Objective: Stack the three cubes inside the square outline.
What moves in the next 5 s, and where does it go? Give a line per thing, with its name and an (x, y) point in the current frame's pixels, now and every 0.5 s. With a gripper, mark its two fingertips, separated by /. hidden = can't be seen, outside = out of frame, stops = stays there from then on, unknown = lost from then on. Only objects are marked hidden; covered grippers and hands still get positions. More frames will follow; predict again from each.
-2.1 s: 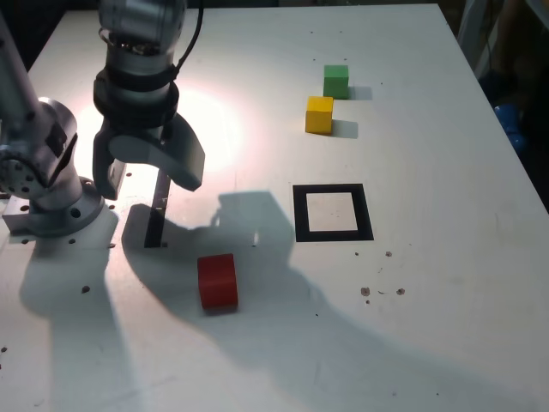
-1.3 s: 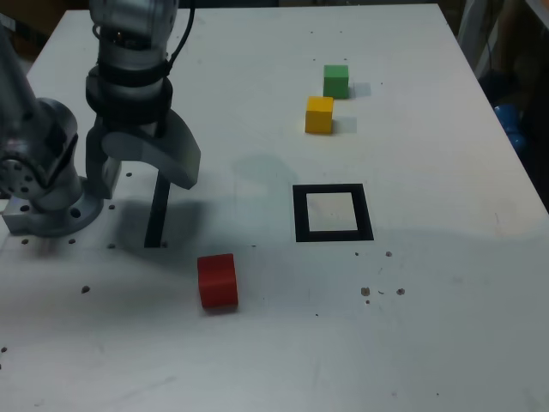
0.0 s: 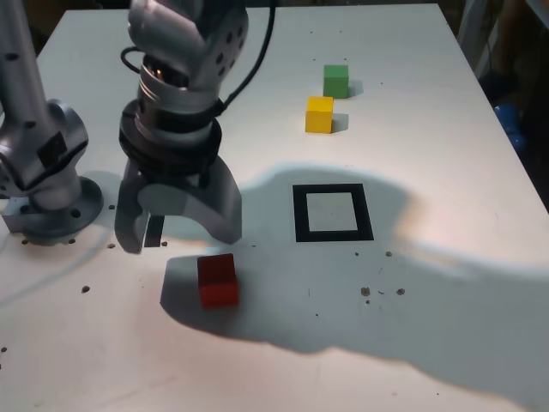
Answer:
red cube: (218, 282) (218, 282) (218, 282) (227, 270) (251, 241) (275, 212) (312, 195) (325, 193) (331, 203) stops
gripper: (228, 247)/(143, 234) (242, 288)/(162, 272) (229, 305)/(181, 294) (224, 299)/(196, 293) (239, 280)/(212, 274) (285, 230)/(258, 223) (319, 213)/(294, 208) (332, 211)/(308, 206) (336, 220)/(312, 215) (378, 228)/(308, 212) (359, 171)/(289, 157)

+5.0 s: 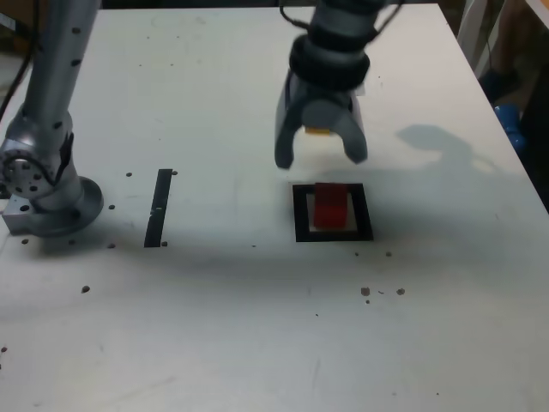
yellow cube: (319, 115) (319, 115) (319, 115) (316, 115) (311, 114) (310, 115) (317, 128) (334, 158) (332, 170) (333, 177) (335, 181)
gripper: (359, 171)/(289, 157) (340, 133)/(276, 117) (339, 138)/(289, 122) (316, 130)/(296, 124) (316, 130)/(296, 125) (319, 123)/(297, 117) (327, 147)/(302, 140) (344, 176)/(318, 170) (341, 188)/(316, 181) (383, 205)/(309, 181) (380, 180)/(305, 159)

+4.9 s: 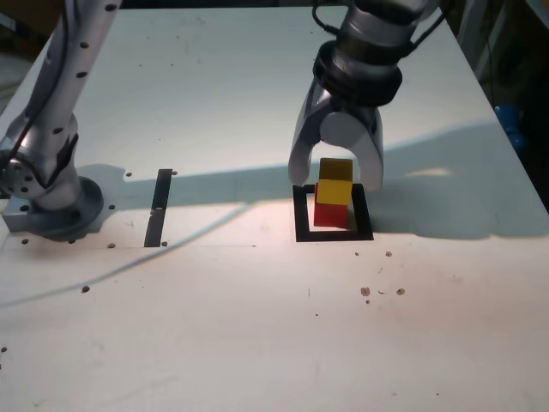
green cube: hidden (335, 82) (335, 82) (335, 82) (333, 81) (329, 81) (330, 98) (336, 127) (335, 143) (341, 151) (344, 154)
gripper: (380, 195)/(305, 171) (365, 127)/(298, 106) (364, 86)/(305, 69) (353, 100)/(312, 88) (333, 95)/(315, 89) (334, 97)/(316, 91) (345, 98)/(323, 91) (353, 146)/(327, 138) (347, 162)/(321, 153) (393, 182)/(315, 154) (385, 179)/(307, 150)

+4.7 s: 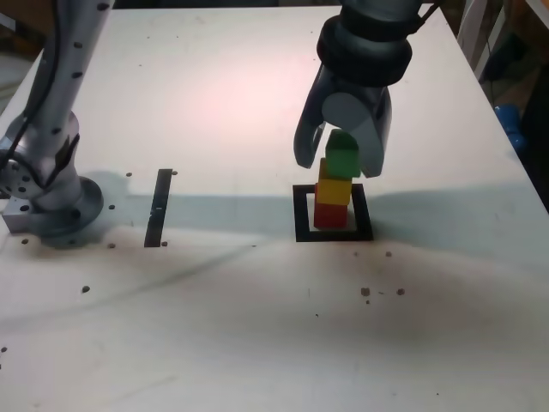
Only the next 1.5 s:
gripper: (393, 183)/(315, 155) (370, 166)/(291, 138) (299, 159)/(220, 139) (229, 198)/(156, 176)

